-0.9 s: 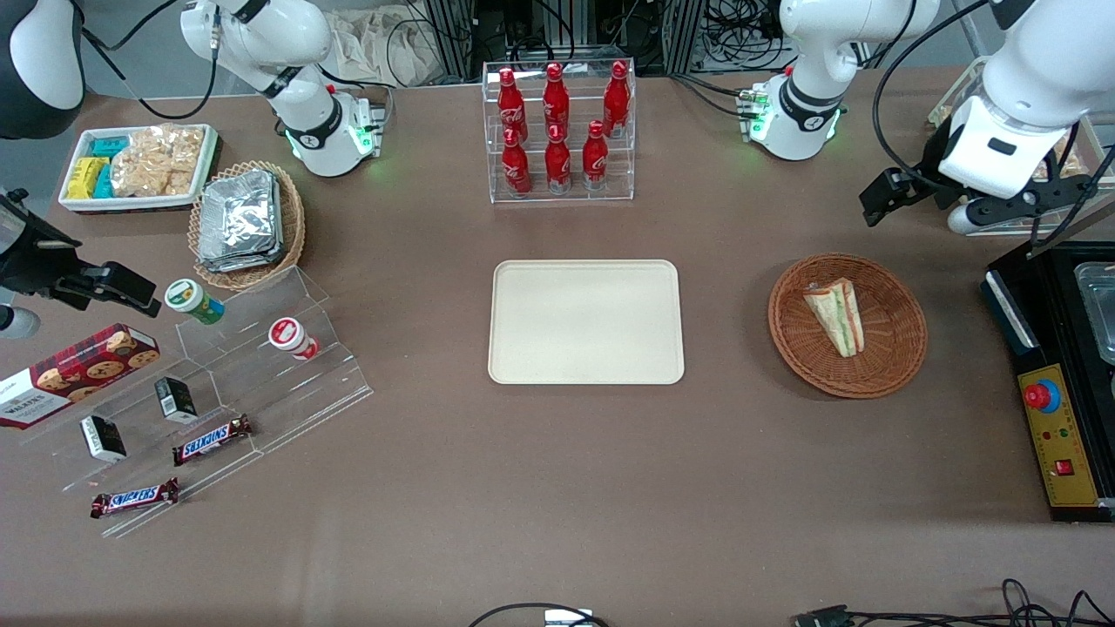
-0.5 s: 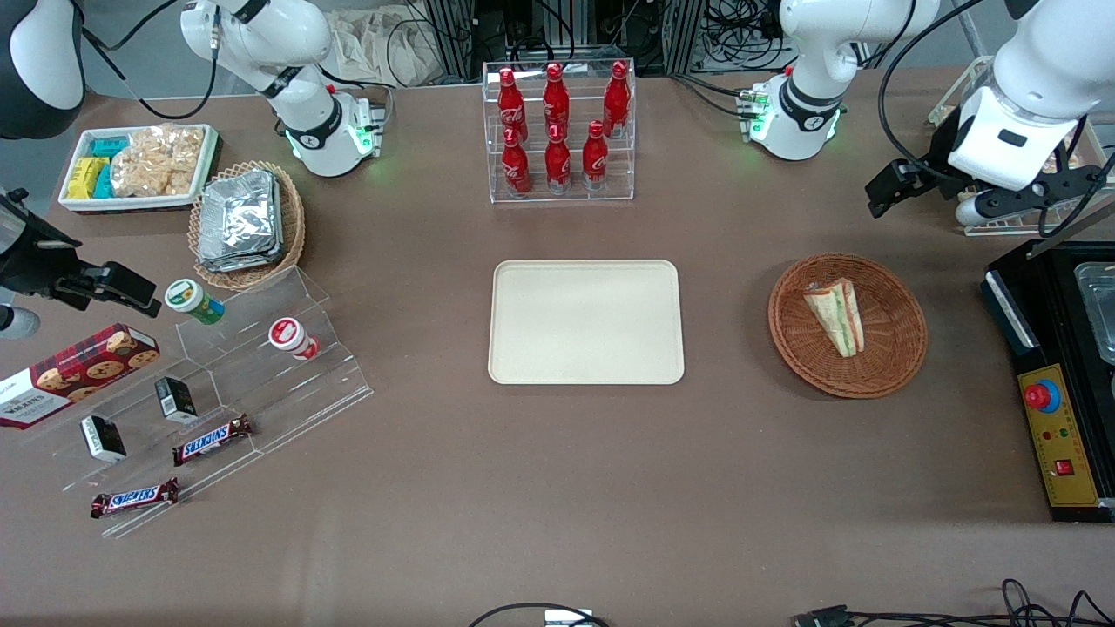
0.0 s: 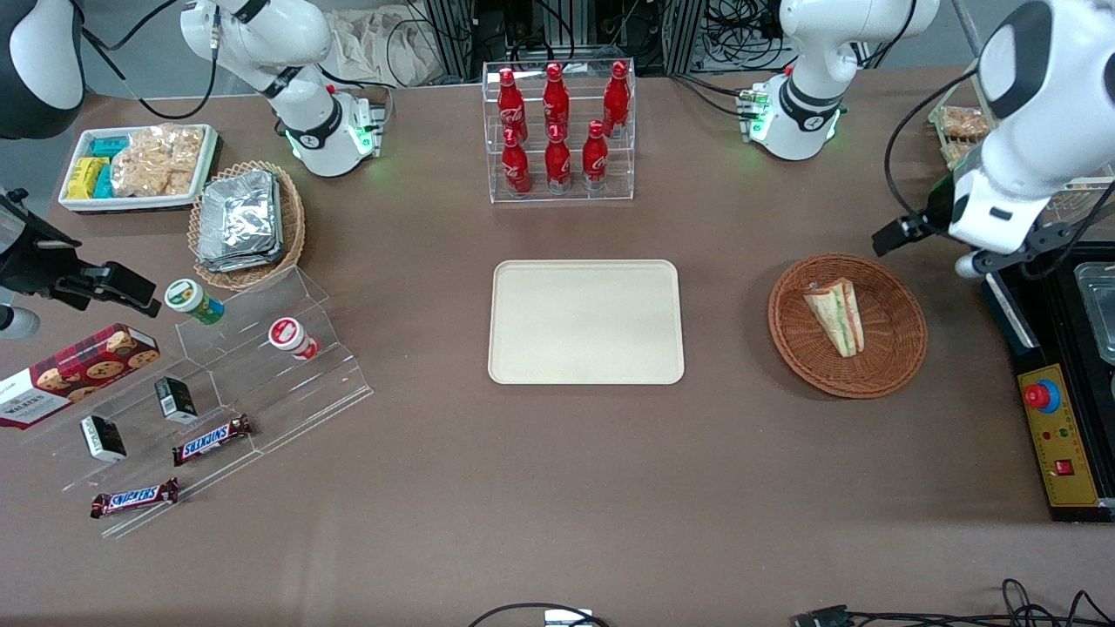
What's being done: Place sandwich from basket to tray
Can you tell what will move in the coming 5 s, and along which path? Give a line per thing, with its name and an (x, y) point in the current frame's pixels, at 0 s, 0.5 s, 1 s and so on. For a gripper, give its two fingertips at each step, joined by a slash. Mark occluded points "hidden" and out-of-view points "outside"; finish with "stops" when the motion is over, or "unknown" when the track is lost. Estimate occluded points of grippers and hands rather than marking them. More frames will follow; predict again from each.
wrapped triangular sandwich: (836, 317) (836, 317) (836, 317) (836, 317) (842, 308) (882, 255) (905, 222) (762, 236) (681, 270) (663, 306) (649, 321)
gripper: (879, 250)/(932, 229) (845, 301)/(887, 282) (826, 319)/(865, 301) (828, 320)/(854, 308) (835, 313)/(846, 309) (889, 239)/(899, 235) (926, 222)/(937, 219) (752, 222)/(764, 221) (678, 247)/(688, 245) (652, 299)/(662, 299) (644, 315)/(653, 315)

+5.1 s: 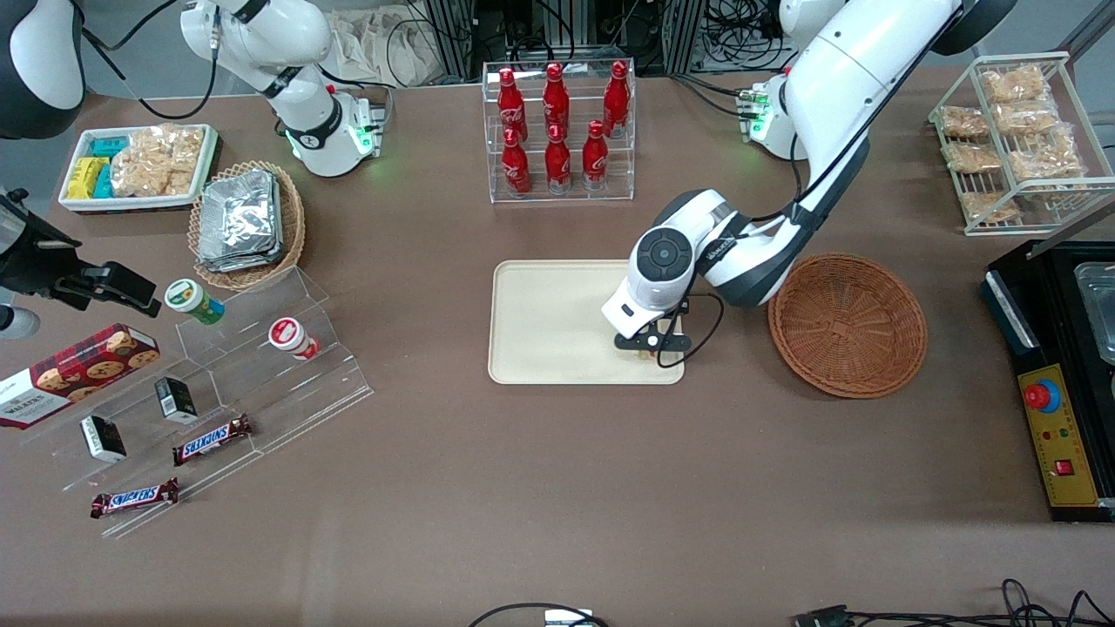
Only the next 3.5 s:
gripper: (644, 316)/(653, 316) (642, 317)/(651, 318) (642, 319)/(649, 319) (628, 319)/(665, 318) (624, 319)/(670, 317) (633, 318)/(681, 314) (698, 274)/(758, 268) (845, 241)/(912, 231)

